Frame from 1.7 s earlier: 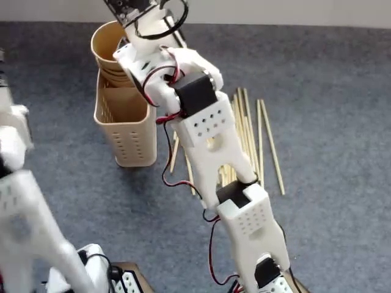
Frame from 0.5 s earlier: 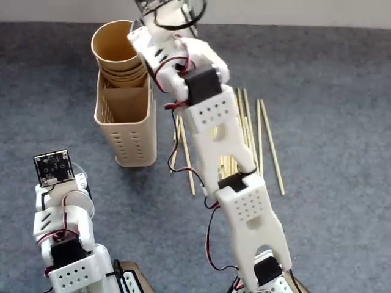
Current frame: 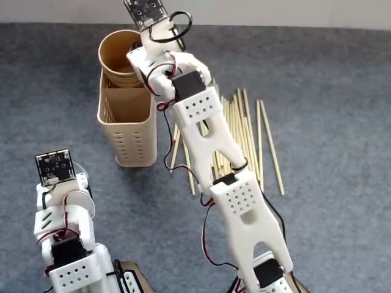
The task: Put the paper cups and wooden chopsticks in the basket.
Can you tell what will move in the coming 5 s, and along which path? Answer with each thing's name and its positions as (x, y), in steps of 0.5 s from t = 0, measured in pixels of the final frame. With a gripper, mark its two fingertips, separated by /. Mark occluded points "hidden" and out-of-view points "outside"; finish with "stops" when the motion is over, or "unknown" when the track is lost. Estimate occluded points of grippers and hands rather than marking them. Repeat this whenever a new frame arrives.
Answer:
wooden chopstick: (246, 145) (246, 145) (246, 145) (244, 145) (242, 145) (240, 145) (240, 135) (234, 73) (194, 55) (149, 45) (108, 46)
wooden chopstick: (238, 146) (238, 146) (238, 146) (238, 146) (238, 146) (238, 146) (238, 136) (236, 75) (196, 57) (151, 47) (109, 48)
left gripper: (66, 174)/(72, 173) (66, 174)/(72, 173) (67, 175)/(73, 173) (67, 175)/(73, 173) (69, 174)/(75, 173) (69, 174)/(75, 173) (69, 174)/(75, 173) (71, 174)/(77, 173) (74, 174)/(80, 173) (77, 174)/(83, 173) (78, 173)/(84, 173)
right gripper: (136, 47)/(152, 49) (182, 57)/(201, 57) (229, 67)/(250, 65) (236, 134)/(255, 132) (233, 145)/(247, 142) (234, 145)/(243, 143) (236, 135)/(243, 133) (232, 73)/(240, 72) (191, 53)/(200, 52) (144, 42)/(154, 39) (103, 45)/(113, 41)

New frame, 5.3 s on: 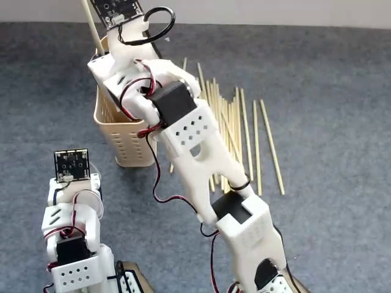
wooden chopstick: (103, 58) (124, 131) (120, 130) (116, 130) stops
wooden chopstick: (104, 60) (131, 131) (125, 131) (119, 131) stops
wooden chopstick: (231, 136) (231, 136) (229, 137) (228, 139) (232, 117) (238, 89) (215, 48) (177, 29) (129, 37) (92, 48) (157, 49)
wooden chopstick: (232, 150) (232, 150) (229, 151) (227, 151) (226, 120) (225, 81) (210, 45) (176, 31) (130, 42) (98, 49) (160, 46)
wooden chopstick: (222, 142) (222, 142) (222, 142) (222, 142) (228, 113) (235, 78) (225, 92) (224, 87) stops
wooden chopstick: (225, 146) (225, 146) (225, 146) (224, 146) (229, 122) (235, 92) (207, 109) (197, 126) stops
wooden chopstick: (229, 148) (229, 148) (227, 149) (225, 149) (225, 120) (226, 82) (210, 47) (177, 34) (131, 47) (100, 56) (133, 87)
wooden chopstick: (235, 151) (235, 151) (232, 151) (229, 150) (227, 143) (225, 136) stops
wooden chopstick: (240, 136) (240, 136) (236, 137) (232, 139) (234, 132) (237, 122) (238, 150) (241, 159) stops
right gripper: (100, 58)/(109, 54) (121, 66)/(144, 58) (166, 98)/(183, 93) (212, 131)/(223, 128) (221, 110)/(231, 107) (222, 76)/(232, 73) (206, 41)/(216, 38) (166, 18)/(175, 15) (123, 34)/(133, 31) (95, 51)/(104, 47) (154, 48)/(165, 42)

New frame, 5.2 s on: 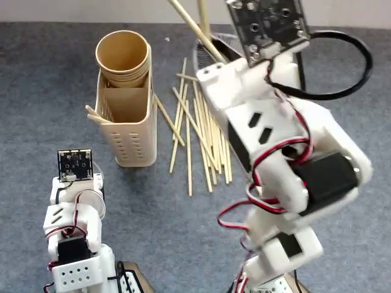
wooden chopstick: (209, 46) (176, 49) (143, 52) (116, 52) (122, 59) (120, 82) (118, 104) (116, 122) stops
wooden chopstick: (208, 43) (183, 49) (154, 53) (123, 56) (137, 72) (138, 82) (140, 93) (141, 101) stops
wooden chopstick: (225, 136) (225, 136) (225, 136) (225, 136) (225, 136) (225, 136) (225, 136) (226, 136) (226, 136) (227, 136) (226, 122)
right gripper: (199, 40)/(211, 35) (175, 53)/(187, 49) (148, 62)/(158, 58) (118, 57)/(132, 47) (138, 74)/(169, 50) (167, 100)/(194, 83) (196, 126)/(219, 115) (219, 146)/(239, 140) (220, 146)/(239, 140) (221, 145)/(238, 140) (222, 127)/(231, 124)

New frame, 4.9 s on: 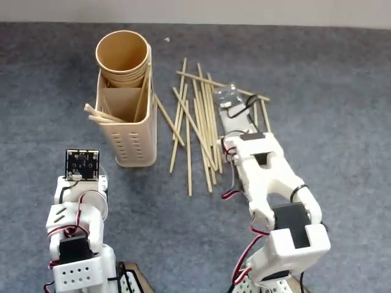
wooden chopstick: (232, 136) (199, 69) (152, 48) (126, 49) (121, 45) (127, 49) (144, 62) (146, 64) stops
right gripper: (230, 140)/(238, 138) (193, 72)/(204, 68) (145, 48)/(156, 42) (119, 47)/(129, 40) (114, 42)/(124, 37) (118, 54)/(134, 47) (131, 61)/(155, 50) (184, 99)/(207, 89) (219, 129)/(241, 123) (222, 138)/(239, 134) (230, 136)/(238, 133)

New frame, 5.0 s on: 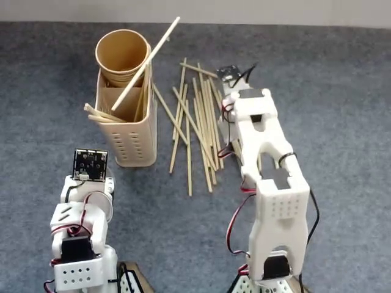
wooden chopstick: (146, 64) (146, 64) (146, 64) (146, 64) (146, 64) (146, 62) (144, 63) (142, 64) (150, 52) (140, 53) (135, 58)
wooden chopstick: (239, 156) (182, 68) (132, 37) (121, 50) (139, 64) (144, 103) stops
right gripper: (230, 136)/(238, 133) (172, 59)/(184, 54) (119, 26)/(134, 21) (110, 46)/(126, 37) (126, 62)/(151, 49) (124, 71)/(151, 58) (130, 76)/(157, 64) (137, 81)/(164, 70) (116, 93)/(140, 82) (132, 79)/(146, 73) (152, 80)/(164, 76)

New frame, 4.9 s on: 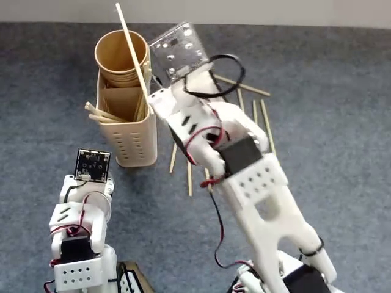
beige plastic basket: (126, 111) (126, 111) (133, 109) (166, 100) (184, 105) (202, 110) (217, 113) (216, 113) (195, 109) (152, 94) (152, 94)
stack of brown paper cups: (123, 64) (123, 64) (134, 63) (184, 61) (211, 75) (238, 89) (260, 99) (261, 98) (274, 105) (266, 132) (269, 140)
wooden chopstick: (115, 129) (115, 129) (125, 126) (170, 117) (196, 126) (222, 136) (244, 143) (243, 142) (241, 146) (235, 163) (232, 179)
wooden chopstick: (117, 131) (117, 131) (127, 128) (170, 118) (192, 124) (214, 130) (232, 133) (231, 132) (217, 133) (146, 99) (145, 98)
wooden chopstick: (116, 121) (116, 121) (126, 119) (170, 110) (192, 116) (215, 123) (234, 127) (234, 126) (219, 127) (144, 98) (142, 98)
wooden chopstick: (141, 101) (141, 101) (149, 101) (184, 106) (203, 118) (223, 131) (239, 139) (239, 139) (224, 136) (152, 96) (156, 93)
wooden chopstick: (225, 80) (225, 80) (225, 80) (225, 79) (228, 72) (232, 66) (235, 59) stops
wooden chopstick: (165, 105) (165, 105) (165, 105) hidden hidden hidden (181, 105) stops
wooden chopstick: (134, 59) (138, 58) (152, 59) (219, 64) (248, 81) (276, 97) (299, 109) stops
wooden chopstick: (144, 103) (144, 103) (152, 103) (188, 110) (211, 123) (233, 137) (252, 148) (251, 148) (250, 147) (252, 158) (252, 160)
left gripper: (93, 175)/(99, 175) (93, 175)/(99, 175) (93, 175)/(99, 175) (95, 170)/(101, 170) (103, 145)/(113, 147) (112, 120)/(124, 125) (128, 89)/(144, 96) (156, 92)/(173, 97) (139, 96)/(155, 100) (117, 104)/(128, 105) (117, 105)/(128, 106)
right gripper: (152, 76)/(162, 73) (146, 90)/(163, 81) (133, 86)/(155, 74) (193, 86)/(208, 79) (232, 113)/(247, 109) (270, 141)/(286, 139) (299, 168)/(312, 168) (301, 183)/(309, 184) stops

